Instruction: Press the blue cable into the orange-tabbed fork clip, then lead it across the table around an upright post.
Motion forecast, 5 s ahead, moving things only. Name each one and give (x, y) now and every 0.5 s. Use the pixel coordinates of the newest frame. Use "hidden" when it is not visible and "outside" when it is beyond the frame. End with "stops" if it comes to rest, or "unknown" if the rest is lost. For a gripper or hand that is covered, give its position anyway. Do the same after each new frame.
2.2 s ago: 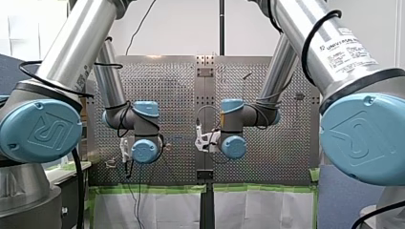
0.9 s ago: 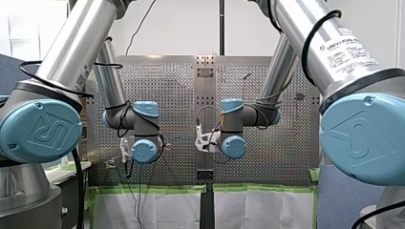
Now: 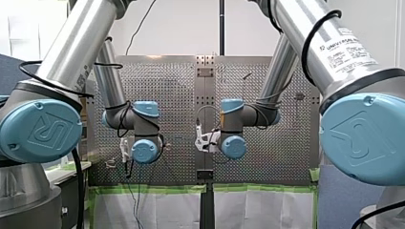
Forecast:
blue cable: (140, 182) (140, 185) (140, 187) (140, 187) (139, 187) (137, 186) (134, 187) stops
robot's left gripper: (159, 140) (161, 144) (161, 146) (161, 146) (161, 146) (158, 145) (144, 157) (144, 159) (142, 160) (139, 159) (143, 156)
robot's right gripper: (217, 135) (216, 138) (216, 158) (217, 159) (217, 159) (211, 143) (208, 147) (202, 155) (200, 168) (200, 163) (204, 161)

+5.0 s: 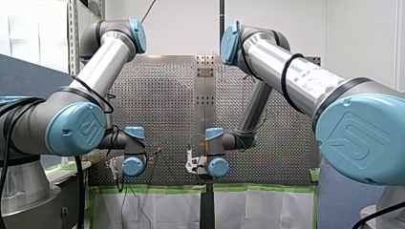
robot's left gripper: (143, 156) (142, 155) (140, 157) (143, 161) (144, 159) (142, 156) (143, 157) (141, 159) (140, 162) (142, 167) (146, 160)
robot's right gripper: (205, 161) (209, 160) (208, 160) (208, 160) (209, 159) (213, 154) (216, 156) stops

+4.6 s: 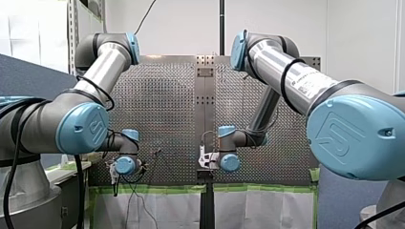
blue cable: (135, 187) (138, 186) (140, 185) (142, 185) stops
robot's left gripper: (143, 167) (147, 159) (150, 156) (151, 155) (152, 155) (152, 155) (155, 155) (161, 152) stops

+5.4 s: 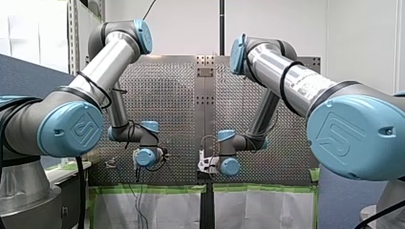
blue cable: (144, 184) (144, 184) (144, 184) (145, 182) (147, 179) (149, 176) (152, 170) (154, 163) (156, 157) (158, 151) (159, 148)
robot's left gripper: (165, 153) (164, 153) (162, 153) (167, 153) (174, 149) (177, 137) (180, 126) (183, 104) (186, 88) (189, 79) (193, 67)
robot's right gripper: (215, 162) (214, 162) (214, 162) (215, 162) (217, 154) (217, 139) (217, 121) (216, 101) (218, 81) (221, 70) (229, 65)

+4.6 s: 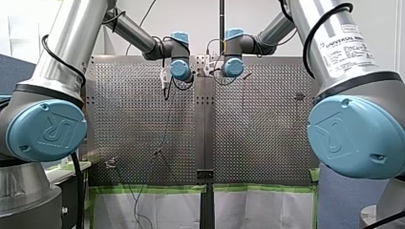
blue cable: (158, 150) (159, 148) (160, 145) (161, 143) (163, 141) (165, 139) (167, 137) (169, 136) (170, 137) (172, 138) (174, 138)
robot's left gripper: (190, 77) (193, 65) (197, 54) (206, 58) (212, 50) (222, 56) (228, 52) (233, 55) (232, 66) (233, 78) (233, 84)
robot's right gripper: (223, 70) (230, 63) (238, 52) (244, 53) (251, 54) (258, 54) (264, 55) (269, 56) (274, 62) (276, 68) (277, 79)

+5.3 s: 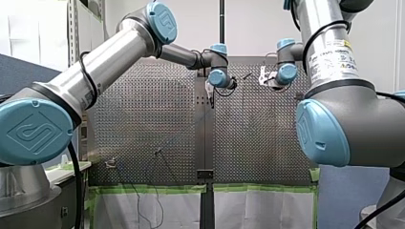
blue cable: (174, 138) (178, 135) (184, 132) (190, 128) (196, 124) (202, 122) (210, 123) (215, 123) stops
robot's right gripper: (277, 85) (276, 100) (279, 121) (281, 137) (286, 142) (293, 157) (301, 174) (305, 183) (309, 185) (310, 187) (310, 183)

